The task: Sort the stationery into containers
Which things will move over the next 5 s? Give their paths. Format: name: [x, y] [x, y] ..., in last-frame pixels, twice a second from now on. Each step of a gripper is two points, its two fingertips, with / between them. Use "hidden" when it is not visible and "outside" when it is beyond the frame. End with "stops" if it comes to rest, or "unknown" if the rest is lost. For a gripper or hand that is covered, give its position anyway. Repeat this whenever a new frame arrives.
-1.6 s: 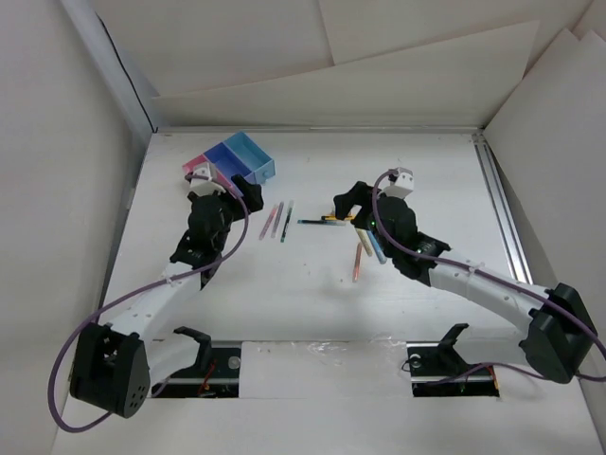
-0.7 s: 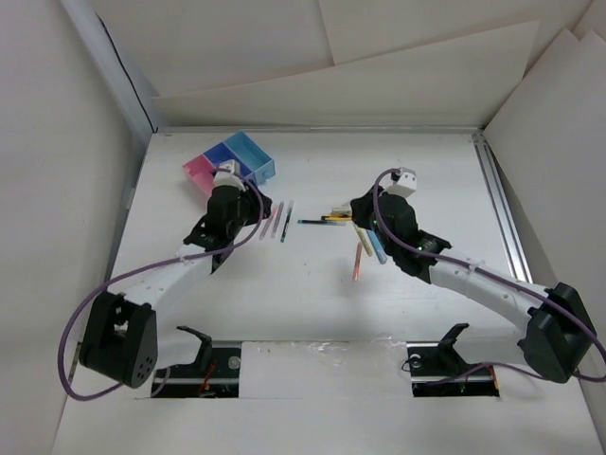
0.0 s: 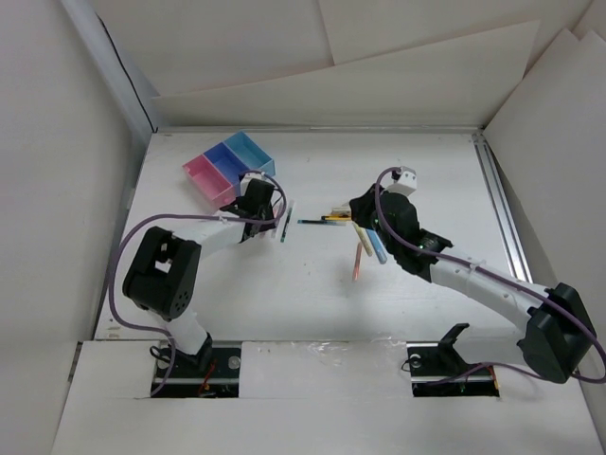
pink pen: [268, 222] [253, 195] [238, 168] [223, 150] [213, 178] [212, 183] stops
purple pen: [277, 219] [277, 219] [277, 219] [277, 219] [277, 219] [277, 219] [277, 219] hidden hidden hidden [216, 171]
robot's left gripper: [257, 224]/[268, 222] [263, 225]/[272, 224] [268, 216]/[271, 216] [222, 151]/[224, 149] [212, 169]/[214, 167] [205, 181]/[213, 171] [275, 182]/[280, 180] [275, 223]/[284, 222] [272, 224]/[278, 223] [268, 205]/[271, 204] [215, 168]/[218, 166]

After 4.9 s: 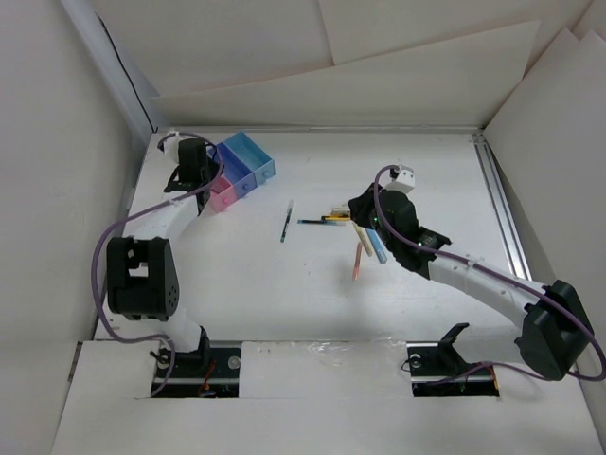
purple pen: [216, 171] [216, 175] [215, 179] stops
green pen: [287, 221] [287, 221] [287, 221] [287, 221] [263, 203] [238, 185] [212, 170] [212, 177] [214, 182] stops
robot's left gripper: [215, 167]/[218, 164] [209, 176]/[212, 173] [227, 174]/[237, 166] [279, 227]/[293, 225] [284, 225]/[287, 225] [284, 210]/[287, 210] [207, 167]/[209, 164] [207, 176]/[208, 174] [206, 178]/[212, 171] [282, 202]/[292, 198] [311, 218]/[324, 220]

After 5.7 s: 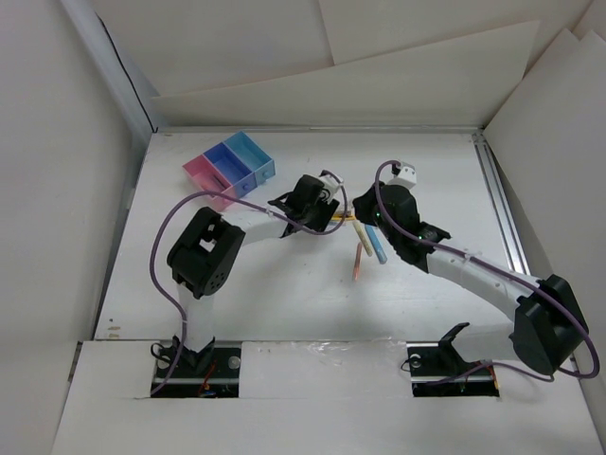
blue pen: [321, 222] [325, 229] [329, 237] [318, 221] [261, 171] [210, 179] [211, 185] stops
robot's left gripper: [312, 213]/[326, 222] [318, 223]/[324, 227] [329, 234]/[331, 237] [331, 225]/[334, 227] [225, 159]/[227, 157] [206, 177]/[208, 174] [201, 180]/[207, 171] [270, 177]/[277, 174] [348, 259]/[363, 262] [352, 259]/[362, 261] [347, 258]/[351, 259]
robot's right gripper: [355, 200]/[356, 200] [355, 200]/[357, 200] [356, 198]/[358, 199] [385, 190]/[388, 191] [381, 196]/[384, 197] [377, 197]/[380, 198] [376, 197]/[379, 199] [379, 196]/[382, 197] [396, 185]/[402, 190] stops

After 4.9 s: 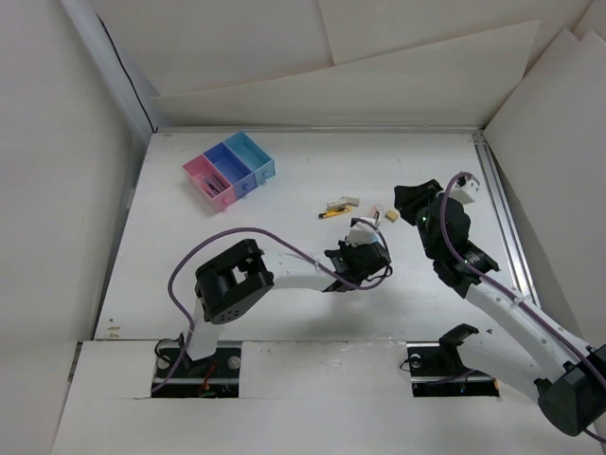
orange pen: hidden [228, 192] [217, 180] stops
yellow highlighter: hidden [363, 238] [363, 238] [363, 238] [363, 238] [363, 238] [363, 238] hidden [336, 233] [313, 231] [306, 228]
robot's left gripper: [351, 260]/[354, 261] [250, 177]/[252, 175] [205, 168]/[207, 165] [205, 179]/[210, 172] [215, 174]/[223, 164] [278, 207]/[287, 203] [284, 206]/[293, 204] [286, 207]/[294, 205] [292, 216]/[300, 214] [297, 220]/[306, 219] [305, 215]/[308, 215]
robot's right gripper: [398, 186]/[403, 190] [387, 192]/[391, 195] [369, 198]/[373, 200] [366, 199]/[371, 201] [363, 206]/[370, 209] [369, 236]/[378, 239] [364, 248]/[373, 252] [358, 250]/[359, 251] [334, 236]/[336, 236] [315, 244]/[316, 243] [310, 242]/[311, 242]

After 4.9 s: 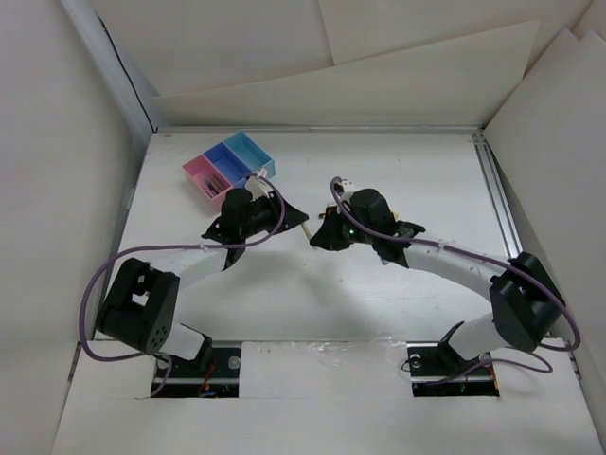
yellow highlighter: [307, 230] [303, 217] [228, 163] hidden hidden hidden hidden hidden hidden hidden hidden
blue highlighter: [378, 245] [378, 245] [378, 245] [378, 245] [378, 245] [377, 244] [377, 244] [373, 244] hidden [335, 233] [323, 236]
robot's left gripper: [302, 217]/[307, 216] [302, 204]/[305, 203] [214, 150]/[216, 147] [195, 166]/[198, 162] [195, 174]/[208, 162] [262, 175]/[275, 169] [285, 211]/[297, 209] [288, 206]/[299, 205] [286, 209]/[298, 207] [298, 220]/[310, 219] [307, 224]/[316, 222]
robot's right gripper: [310, 241]/[311, 241] [305, 237]/[317, 233] [327, 222]/[343, 221] [333, 217]/[349, 218] [348, 208]/[368, 213] [378, 219]/[392, 226] [378, 246]/[396, 253] [368, 256]/[379, 259] [365, 262]/[370, 262] [344, 248]/[348, 248] [324, 252]/[327, 251]

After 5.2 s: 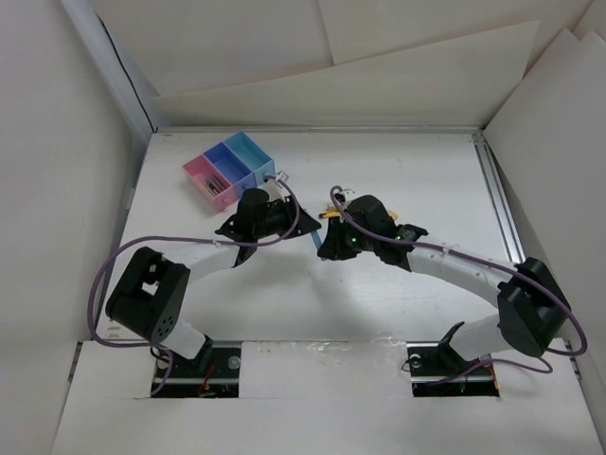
blue highlighter: [316, 238] [310, 219] [260, 160] [245, 148] [246, 154] [250, 155] stops
robot's left gripper: [314, 225]/[319, 224] [312, 207]/[314, 206] [253, 145]/[255, 143] [231, 130]/[233, 129] [230, 146]/[241, 135] [243, 150]/[252, 141] [263, 206]/[272, 201] [266, 208]/[275, 205] [269, 211]/[278, 209] [269, 212]/[278, 210] [276, 221]/[285, 219]
robot's right gripper: [318, 253]/[322, 252] [313, 247]/[329, 244] [327, 239]/[347, 238] [329, 241]/[349, 241] [330, 239]/[350, 239] [340, 225]/[340, 225] [323, 214]/[340, 219] [323, 211]/[339, 218] [324, 212]/[337, 217] [346, 231]/[350, 232] [350, 242]/[353, 243]

